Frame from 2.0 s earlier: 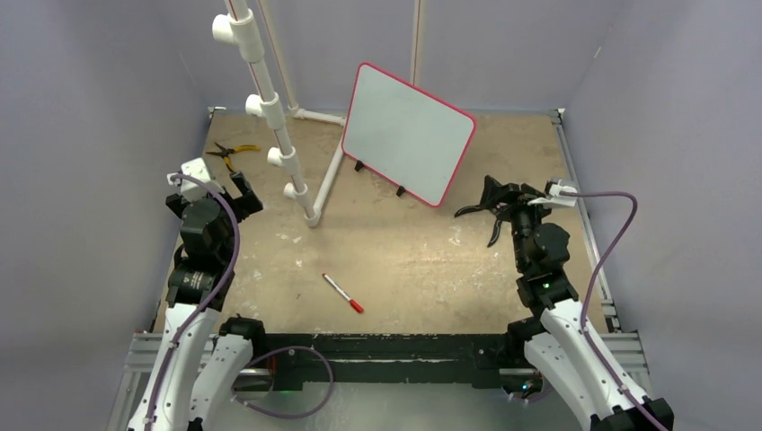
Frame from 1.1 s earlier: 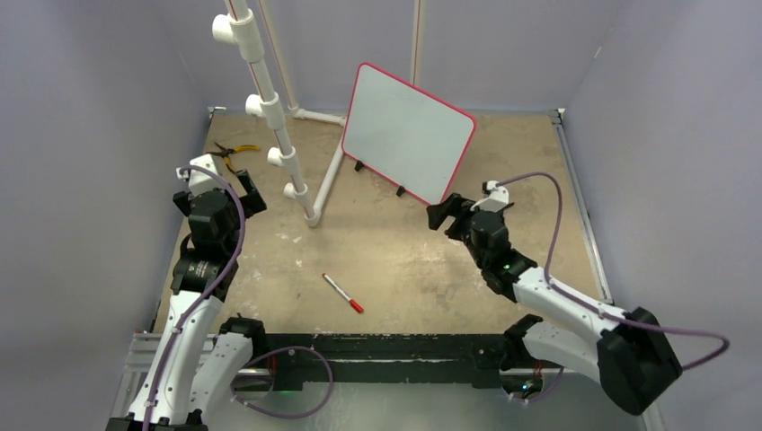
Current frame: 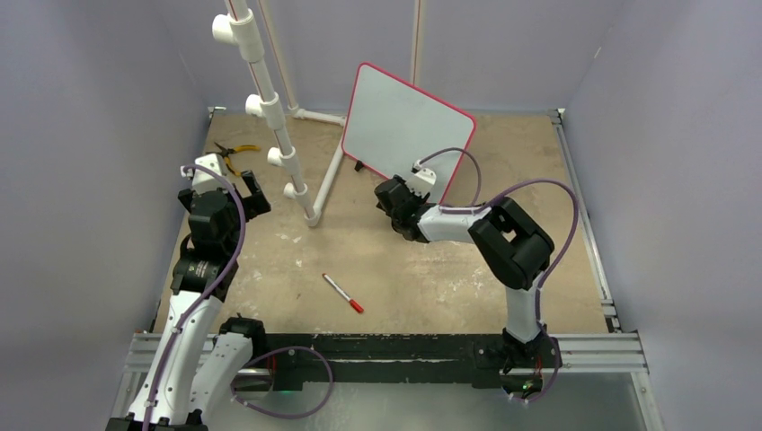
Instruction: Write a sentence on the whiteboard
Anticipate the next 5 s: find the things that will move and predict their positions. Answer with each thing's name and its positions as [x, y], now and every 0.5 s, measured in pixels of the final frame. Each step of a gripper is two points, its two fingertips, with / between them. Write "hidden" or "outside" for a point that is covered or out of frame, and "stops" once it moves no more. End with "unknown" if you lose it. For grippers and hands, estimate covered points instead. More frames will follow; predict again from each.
red-framed whiteboard: [405, 135] [405, 135] [405, 135] [406, 140] [413, 163] [403, 180] [389, 190] stops
robot's right gripper: [388, 196]/[405, 204] [397, 188]/[409, 195] [400, 189]/[404, 191] [406, 193]/[410, 194] [423, 216]/[427, 216] [420, 231]/[424, 231] [409, 240]/[413, 239] [400, 245]/[416, 241] [379, 267]/[399, 259] [328, 291]/[343, 281] [338, 287]/[339, 286]

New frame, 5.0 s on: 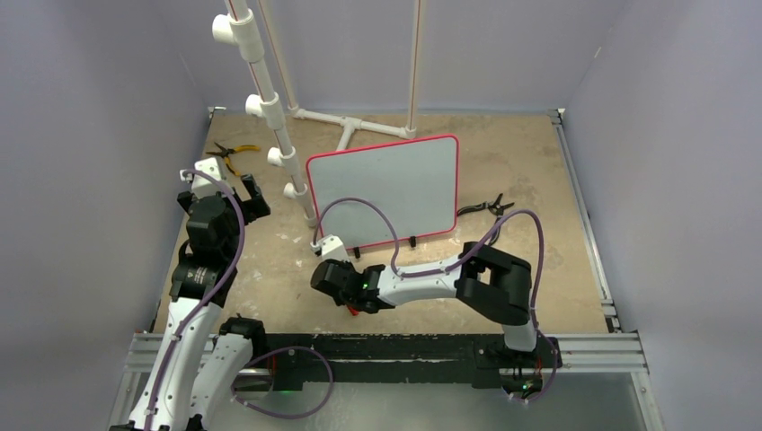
white marker pen: [339, 293] [344, 268] [354, 235] [364, 202] [369, 188] [370, 190] [381, 201] [382, 204] [382, 206] [393, 201] [439, 166]
red marker cap: [352, 310] [355, 291] [360, 261] [365, 232] [368, 218] [369, 220] [376, 228] [376, 232] [376, 232] [383, 225] [379, 246]
robot's left gripper: [217, 198]/[257, 188] [235, 192]/[274, 188] [292, 188]/[316, 200] [338, 206]/[353, 220] [378, 218]/[392, 229] [379, 214]/[382, 216] [383, 229]/[385, 231] [384, 230]/[387, 235] [385, 235]/[387, 237] [391, 230]/[394, 233] [381, 260]/[383, 263]
robot's right gripper: [338, 286]/[339, 286] [342, 262]/[342, 262] [364, 197]/[364, 197] [367, 186]/[367, 186] [371, 185]/[371, 185] [370, 188]/[371, 188] [366, 188]/[379, 185] [371, 192]/[372, 192] [373, 191]/[374, 190] [387, 185]/[388, 184] [450, 134]/[451, 134]

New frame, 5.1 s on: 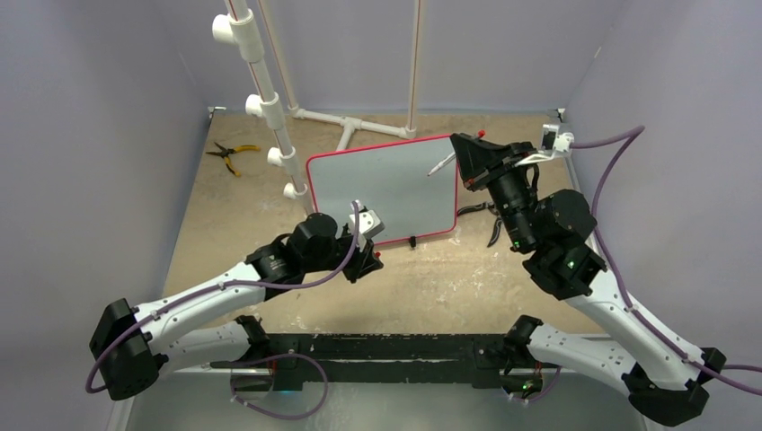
white marker pen: [455, 154] [459, 168] [457, 173] [443, 182] [426, 194] [414, 201] [410, 212] [402, 238] [393, 255] stops
red marker cap: [376, 255] hidden [370, 287] stops
robot's left gripper: [381, 261]/[383, 264] [367, 271]/[370, 273] [360, 275]/[369, 280] [367, 251]/[383, 263] [393, 202]/[411, 221] [406, 212]/[414, 224] [404, 224]/[405, 227] [389, 263]/[390, 266] [388, 282]/[388, 284] [388, 284]/[388, 287] [388, 288]/[388, 291]
robot's right gripper: [456, 132]/[457, 132] [464, 150]/[466, 150] [458, 154]/[460, 154] [444, 164]/[445, 163] [410, 184]/[411, 183] [404, 189]/[405, 188] [392, 205]/[411, 194] [392, 246]/[415, 231] [388, 268]/[396, 261] [388, 276]/[392, 272] [388, 276]/[391, 273]

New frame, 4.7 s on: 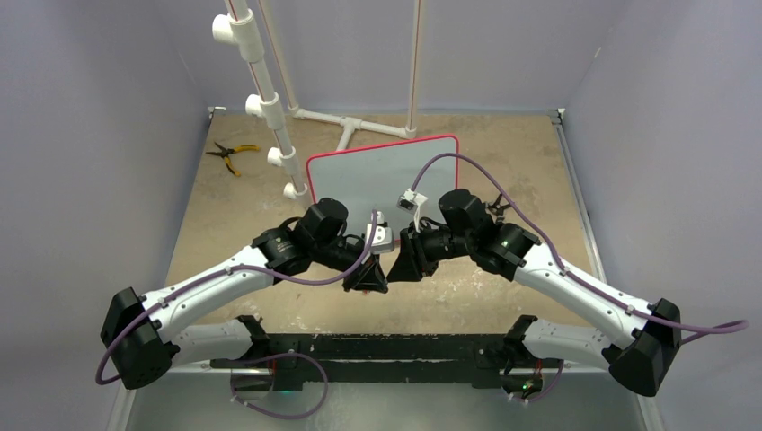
white marker pen: [392, 260] [392, 261] [405, 248] [393, 232] [380, 217] [366, 201] [348, 183] stops
robot's left gripper: [388, 286]/[388, 289] [388, 288]/[388, 290] [359, 218]/[374, 243] [322, 207]/[346, 219] [303, 214]/[326, 219] [308, 218]/[324, 221] [316, 220]/[326, 222] stops
robot's right gripper: [387, 276]/[392, 271] [389, 275]/[391, 274] [402, 246]/[403, 244] [402, 227]/[403, 225] [385, 214]/[386, 213] [357, 193]/[358, 192] [341, 178]/[343, 177] [340, 175]/[342, 174] [343, 181]/[345, 180] [343, 182]/[345, 181] [341, 175]/[343, 174]

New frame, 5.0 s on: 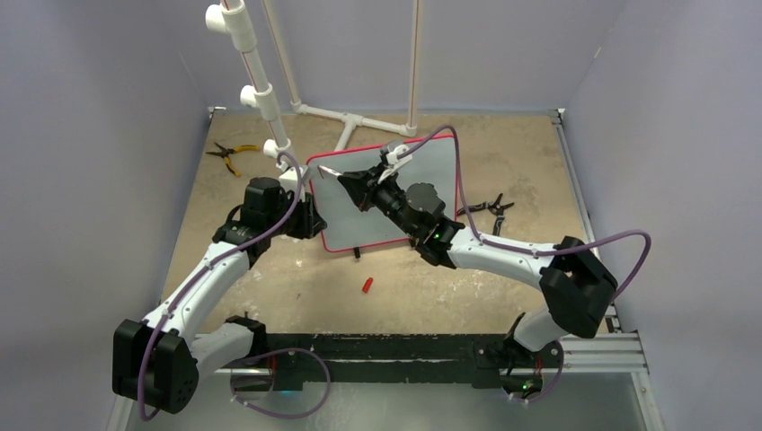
white marker pen: [346, 177] [349, 177] [353, 179] [351, 184] [353, 185] [358, 188] [354, 192] [352, 190] [356, 181] stops
robot's right gripper: [340, 175]/[342, 173] [340, 173]/[342, 172] [347, 174]/[349, 173] [344, 179]/[346, 178] [344, 179]/[347, 178] [352, 183]/[354, 182] [345, 189]/[347, 188] [343, 186]/[345, 185] [350, 178]/[352, 177] stops

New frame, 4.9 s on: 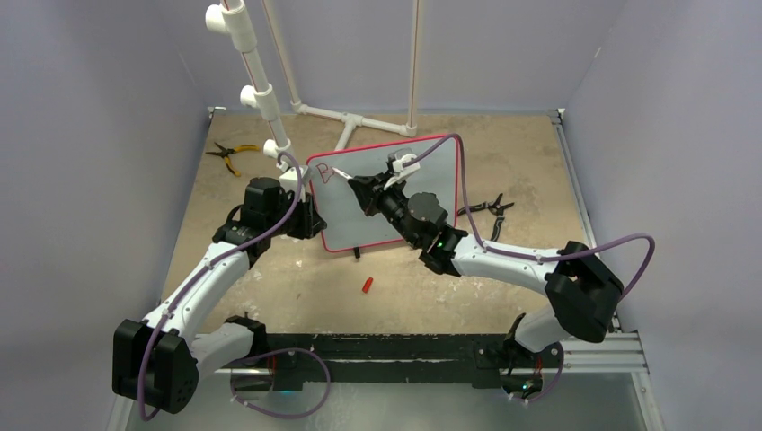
robot's right gripper: [351, 177]/[354, 176] [353, 181]/[356, 180] [356, 190]/[358, 189] [354, 184]/[356, 183] [356, 181]/[358, 180] [357, 180]/[359, 179] [362, 176]/[364, 175] [361, 179]/[364, 178] [362, 182]/[365, 181] [366, 186]/[368, 185] [361, 176]/[363, 175]

